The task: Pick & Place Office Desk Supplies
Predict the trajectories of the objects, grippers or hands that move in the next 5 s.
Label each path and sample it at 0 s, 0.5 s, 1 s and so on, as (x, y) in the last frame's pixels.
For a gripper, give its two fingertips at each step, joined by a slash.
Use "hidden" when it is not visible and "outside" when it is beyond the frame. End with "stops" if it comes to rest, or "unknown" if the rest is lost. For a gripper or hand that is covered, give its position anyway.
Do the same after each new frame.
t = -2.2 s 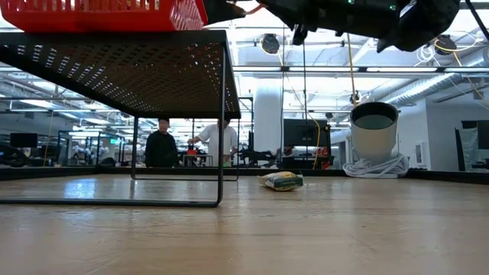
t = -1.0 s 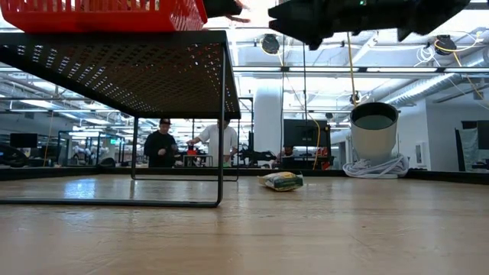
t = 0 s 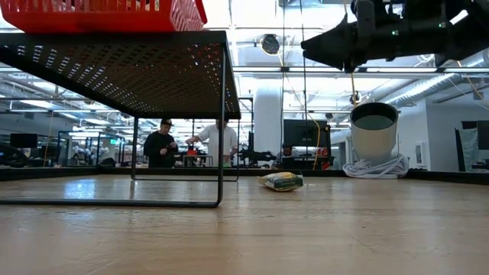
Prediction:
yellow and green packet: (281, 181) (281, 181) (281, 181) (281, 181) (281, 181) (281, 181) (286, 181) (291, 180) (297, 180) stops
robot's left gripper: (189, 26)/(190, 25) (189, 36)/(190, 23) (189, 50)/(194, 12) (190, 38)/outside (192, 32)/(189, 10) (187, 22)/(188, 1) (190, 33)/(194, 13) (194, 52)/(201, 34) stops
robot's right gripper: (302, 45)/(304, 53) (302, 47)/(304, 54) (302, 47)/(304, 55) (302, 47)/(304, 55) (303, 48)/(304, 56) (303, 44)/(303, 53) (294, 117)/(289, 124) (301, 171)/(292, 178) (316, 160)/(313, 156) (317, 167)/(312, 165) (320, 194)/(314, 187)

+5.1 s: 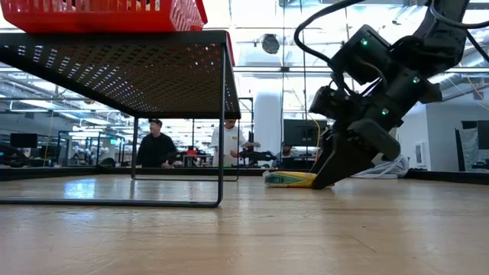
yellow and green packet: (297, 180) (292, 144) (282, 86) (276, 48) (273, 35) (272, 34) (272, 36) hidden hidden hidden hidden
robot's left gripper: (194, 54)/(202, 34) (193, 54)/(202, 34) (197, 46)/(206, 15) (224, 30)/outside (252, 33)/(266, 1) (257, 37)/(269, 9) (260, 32)/(265, 21) (255, 16)/(257, 10) outside outside outside
robot's right gripper: (320, 191)/(315, 185) (310, 179)/(307, 176) (294, 104)/(295, 100) (284, 51)/(286, 47) (283, 45)/(285, 42) (283, 49)/(285, 46) (283, 49)/(285, 46) (297, 45)/(303, 40) (325, 50)/(333, 49) stops

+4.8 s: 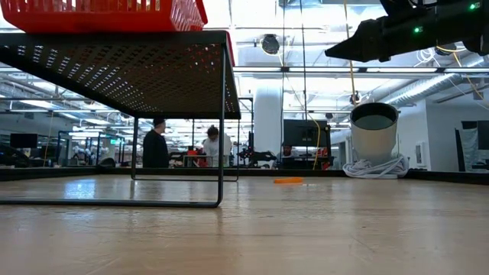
orange highlighter: (289, 180) (289, 180) (289, 180) (289, 180) (288, 180) (294, 173) (294, 177) (294, 181) (292, 182) (290, 181) (287, 166)
robot's left gripper: outside outside outside outside outside (171, 1)/outside (174, 2)/outside (179, 1)/outside stops
robot's right gripper: (327, 52)/(335, 51) (321, 46)/(327, 49) (300, 117)/(303, 119) (288, 177)/(291, 173) (307, 199)/(306, 197) (304, 190)/(304, 190) (294, 112)/(294, 112) (299, 155)/(298, 154) (305, 199)/(302, 195) (311, 204)/(310, 203) (283, 168)/(283, 168)

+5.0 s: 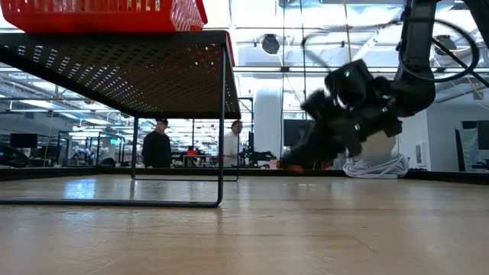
orange highlighter: (287, 166) (271, 103) (277, 42) (281, 6) hidden hidden (289, 1) (284, 2) hidden hidden hidden
robot's left gripper: (178, 5)/outside (180, 12)/(184, 0) (209, 3)/outside outside outside outside outside outside outside outside outside
robot's right gripper: (283, 168)/(283, 168) (270, 109)/(270, 109) (281, 28)/(281, 28) outside outside outside outside outside outside outside outside

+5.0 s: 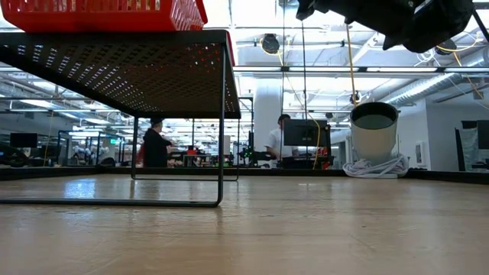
robot's left gripper: outside outside outside outside (198, 13)/(199, 6) (196, 30)/(198, 4) outside (125, 39)/(108, 20) (113, 43)/(90, 22) (113, 54)/(89, 33) (117, 63)/(90, 42)
robot's right gripper: outside outside (268, 18)/(267, 25) (282, 43)/(280, 48) (283, 46)/(280, 52) (283, 49)/(281, 54) (308, 38)/(303, 44) (343, 46)/(340, 47) (353, 55)/(349, 59) (360, 53)/(356, 60) (362, 72)/(358, 81)

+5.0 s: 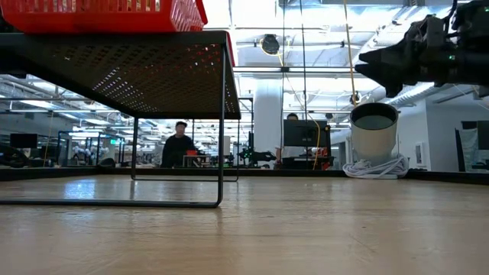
robot's right gripper: (362, 71)/(358, 80) (372, 67)/(367, 76) (368, 88)/(368, 94) (370, 99)/(368, 103) stops

